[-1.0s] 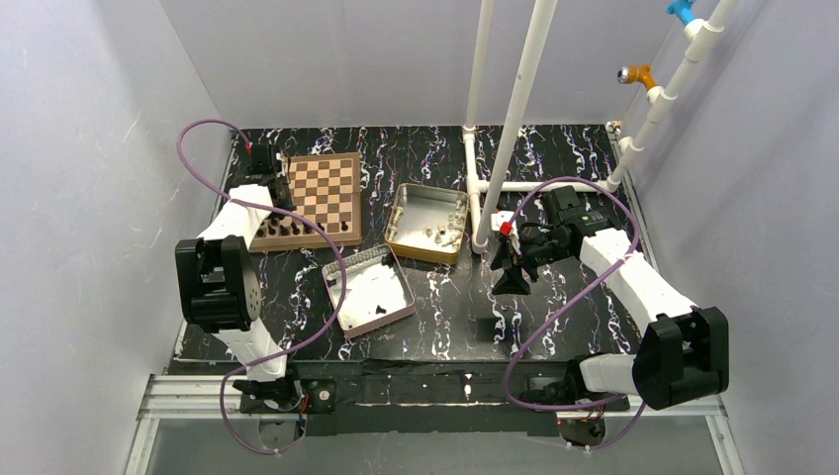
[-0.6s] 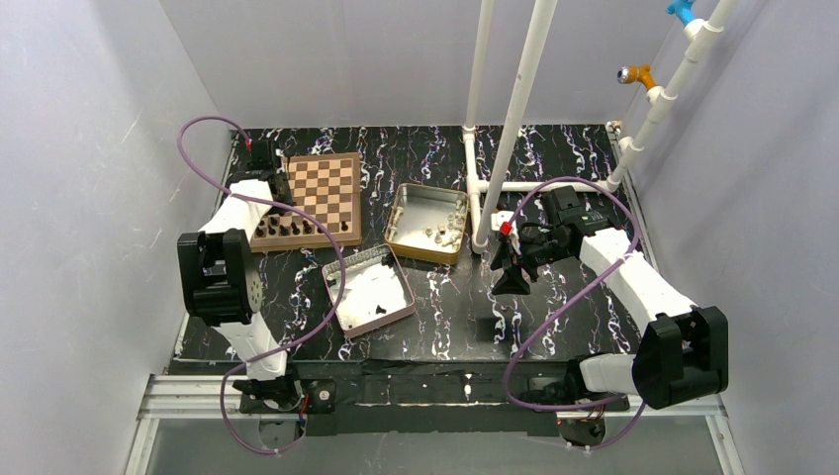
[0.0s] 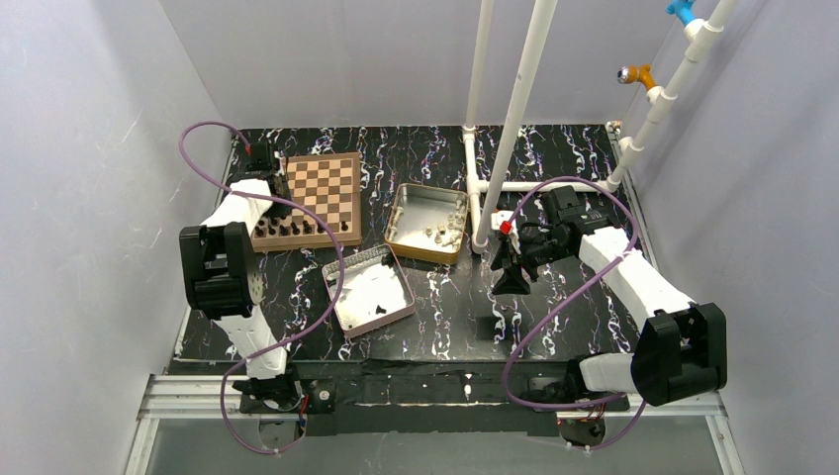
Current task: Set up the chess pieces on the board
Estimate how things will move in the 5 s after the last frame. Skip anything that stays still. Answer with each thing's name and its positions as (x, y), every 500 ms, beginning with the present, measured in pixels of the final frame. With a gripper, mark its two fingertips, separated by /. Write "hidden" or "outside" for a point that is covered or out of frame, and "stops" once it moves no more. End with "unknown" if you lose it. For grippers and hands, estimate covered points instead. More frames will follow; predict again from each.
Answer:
robot's left gripper: (282, 214)/(283, 214) (284, 215)/(284, 215) (284, 218)/(285, 218) (283, 219)/(287, 218) (281, 213)/(285, 212) (265, 195)/(289, 188) (270, 210)/(306, 197) (280, 224)/(315, 212) (282, 236)/(319, 225) (286, 229)/(326, 226) (288, 226)/(327, 221)
robot's right gripper: (492, 292)/(491, 268) (492, 292)/(491, 269) (492, 292)/(491, 269) (492, 292)/(491, 269) (492, 292)/(491, 269) (493, 288)/(494, 264) (500, 266)/(513, 237) (517, 238)/(545, 220) (526, 224)/(560, 217) (542, 210)/(582, 209) (552, 208)/(593, 207)

